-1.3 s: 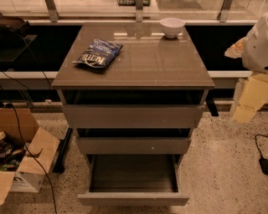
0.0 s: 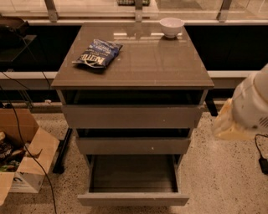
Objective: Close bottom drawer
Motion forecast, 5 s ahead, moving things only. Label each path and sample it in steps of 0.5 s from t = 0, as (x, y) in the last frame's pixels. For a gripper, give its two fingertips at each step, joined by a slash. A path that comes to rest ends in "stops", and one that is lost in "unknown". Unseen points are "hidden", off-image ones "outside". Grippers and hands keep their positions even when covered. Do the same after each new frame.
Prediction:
robot gripper with yellow fingers: (213, 127)/(215, 135) (210, 148)/(212, 155) (205, 158)/(208, 166) (196, 168)/(198, 177) (180, 192)/(181, 200) (174, 203)/(177, 210) (172, 206)/(175, 212) (170, 210)/(173, 212) (167, 212)/(169, 212) (164, 212)/(166, 212) (161, 212)/(164, 212)

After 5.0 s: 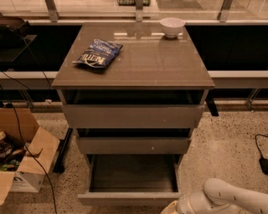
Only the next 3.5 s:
gray wooden drawer: (134, 179) (134, 179) (134, 179) (134, 177) (134, 173) (134, 169) (133, 166) (133, 163)
robot gripper with yellow fingers: (161, 212)/(164, 212) (159, 210)/(161, 212) (158, 208)/(160, 212) (159, 205)/(161, 210) (159, 201)/(161, 206) (158, 196)/(159, 201) (155, 190)/(156, 194) (151, 184)/(153, 188)

